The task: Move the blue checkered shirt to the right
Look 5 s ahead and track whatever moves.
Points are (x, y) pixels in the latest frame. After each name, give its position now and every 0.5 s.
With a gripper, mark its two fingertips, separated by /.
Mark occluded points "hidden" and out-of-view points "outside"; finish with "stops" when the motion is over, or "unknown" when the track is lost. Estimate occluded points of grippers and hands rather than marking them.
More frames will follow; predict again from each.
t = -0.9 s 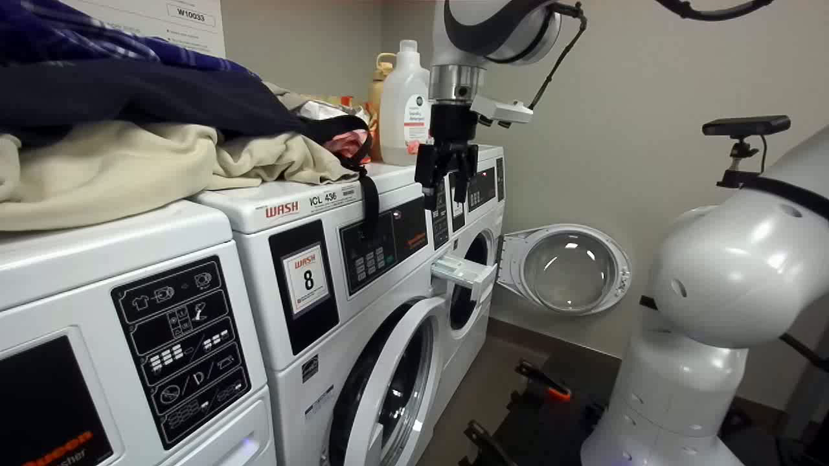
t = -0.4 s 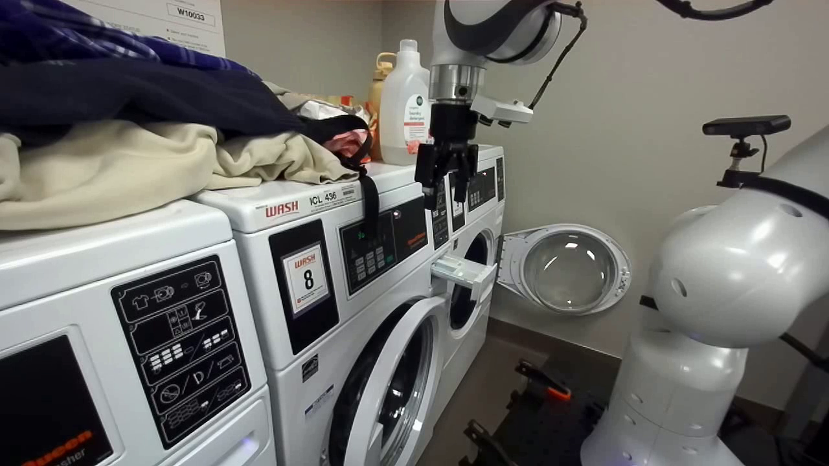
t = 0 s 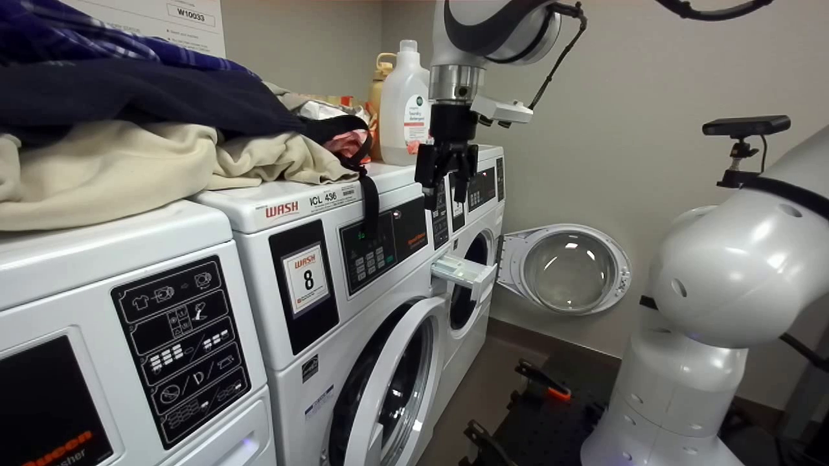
blue checkered shirt: (85, 43) (85, 43) (85, 43) (85, 43) (85, 43) (82, 48) (77, 55) (81, 57) (110, 45) (177, 39) (222, 42)
gripper: (456, 202)/(430, 209) (417, 176)/(393, 184) (313, 99)/(286, 102) (207, 35)/(164, 30) (139, 19)/(84, 10) (136, 83)/(92, 87) (121, 85)/(105, 87) (127, 89)/(124, 89) (182, 42)/(178, 41) (264, 2)/(262, 1) outside

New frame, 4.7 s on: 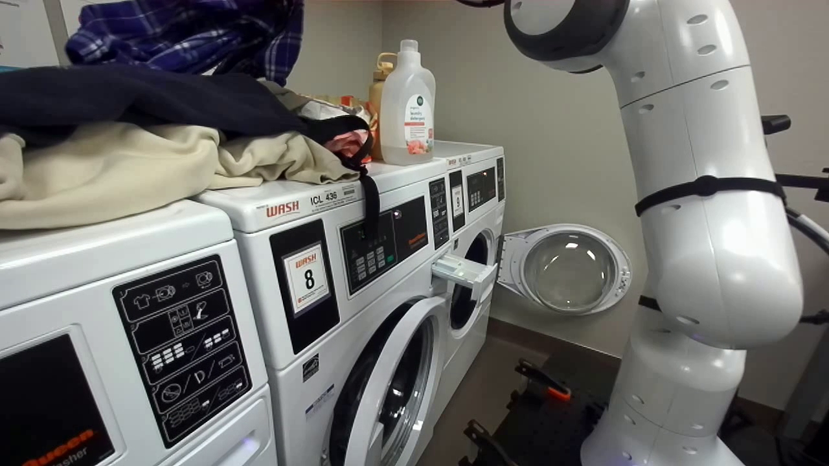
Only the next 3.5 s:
blue checkered shirt: (201, 38) (233, 44) (266, 50) (277, 63) (277, 76) stops
gripper: outside outside outside (328, 19)/(325, 19) (318, 61)/(316, 61) (322, 85)/(320, 86) (324, 87)/(311, 89) (325, 58)/(294, 60)

